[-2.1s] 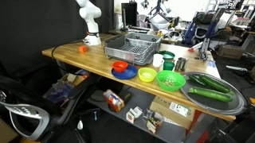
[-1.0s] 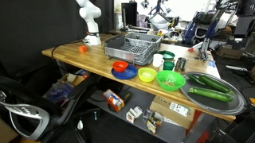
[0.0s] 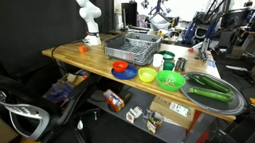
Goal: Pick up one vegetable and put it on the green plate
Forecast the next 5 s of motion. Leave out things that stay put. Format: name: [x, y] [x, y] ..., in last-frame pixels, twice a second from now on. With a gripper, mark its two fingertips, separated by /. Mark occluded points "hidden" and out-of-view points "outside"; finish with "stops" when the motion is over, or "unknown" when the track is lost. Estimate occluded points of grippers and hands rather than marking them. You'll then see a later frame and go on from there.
small dark green cucumber: [197, 80] [197, 80] [197, 80] [197, 80] [197, 80] [197, 80] [197, 80] [197, 80] [197, 79] [197, 77] [197, 66]
gripper: [228, 54]/[222, 58] [219, 59]/[215, 64] [207, 63]/[204, 68] [197, 70]/[194, 75] [194, 72]/[191, 77] [196, 72]/[192, 77] [195, 75]/[192, 78] [195, 77]/[193, 80] [194, 75]/[193, 76] [194, 74]/[193, 75] [193, 63]/[191, 64]

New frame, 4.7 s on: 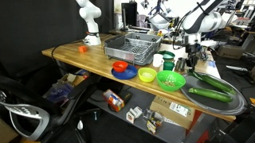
small dark green cucumber: [197, 76] [198, 61] [195, 50] [193, 47] [193, 45] [190, 42] [182, 41] [172, 43] [167, 49] [165, 52] [165, 52]
gripper: [193, 72]/[191, 72] [194, 58]/[193, 59] [193, 44]/[192, 46] [191, 43]/[189, 44] [190, 43]/[189, 44] [190, 36]/[189, 38] [179, 38]/[179, 40] [170, 41]/[170, 43] [166, 48]/[167, 50] [165, 50]/[167, 52] [164, 50]/[166, 53]

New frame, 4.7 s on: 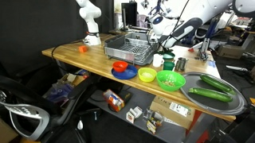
gripper: [165, 50]/[166, 52] [163, 48]/[166, 53] [166, 40]/[169, 47] [174, 36]/[174, 44] [174, 37]/[174, 44] [176, 45]/[173, 52] [179, 47]/[173, 53] [178, 47]/[173, 53] [181, 52]/[173, 56] [181, 53]/[172, 56] [180, 54]/[170, 55]

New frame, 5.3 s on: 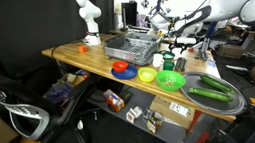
gripper: [180, 54]/[171, 53] [179, 56]/[170, 54] [179, 56]/[170, 53] [176, 57]/[168, 54] [175, 57]/[171, 55] [174, 56]/[174, 56] [174, 56]/[174, 56] [174, 56]/[174, 56] stops

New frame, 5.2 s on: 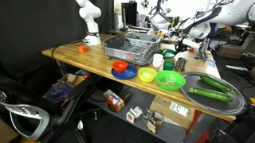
small dark green cucumber: [164, 52] [165, 50] [166, 48] [167, 46] [168, 44] [168, 44] [171, 46] [173, 49] [175, 53] stops
dark green plate: [167, 54] [168, 51] [169, 49] [170, 47] [171, 46] [172, 46] [175, 48] [177, 51] [179, 55] stops
small dark green cucumber: [160, 51] [161, 49] [163, 46] [164, 44] [164, 42] [165, 42] [166, 44] [168, 48] [169, 52] stops
gripper: [176, 54]/[176, 54] [177, 54]/[177, 54] [179, 51]/[178, 51] [179, 49]/[179, 49] [180, 46]/[180, 46] [181, 46]/[181, 46] [184, 48]/[184, 48] [187, 51]/[187, 51] [189, 54]/[188, 54] stops

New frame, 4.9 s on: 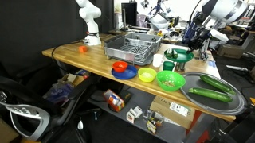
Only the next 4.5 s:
small dark green cucumber: [175, 54] [176, 54] [182, 54] [186, 62] [189, 68] [189, 70] [187, 72] [185, 73] [182, 74] [180, 74]
dark green plate: [179, 56] [180, 56] [186, 56] [190, 63] [193, 70] [193, 73] [191, 74] [189, 75] [187, 76] [186, 76]
small dark green cucumber: [170, 52] [170, 53] [176, 53] [180, 59] [183, 66] [182, 68] [181, 70] [179, 71] [177, 72] [175, 73]
gripper: [188, 54]/[188, 54] [189, 54]/[188, 54] [194, 55]/[194, 55] [201, 62]/[200, 62] [202, 68]/[201, 68] [202, 72]/[201, 71] [199, 72]/[198, 72] [198, 74]/[198, 74] [201, 74]/[196, 72] [204, 72]/[197, 69]

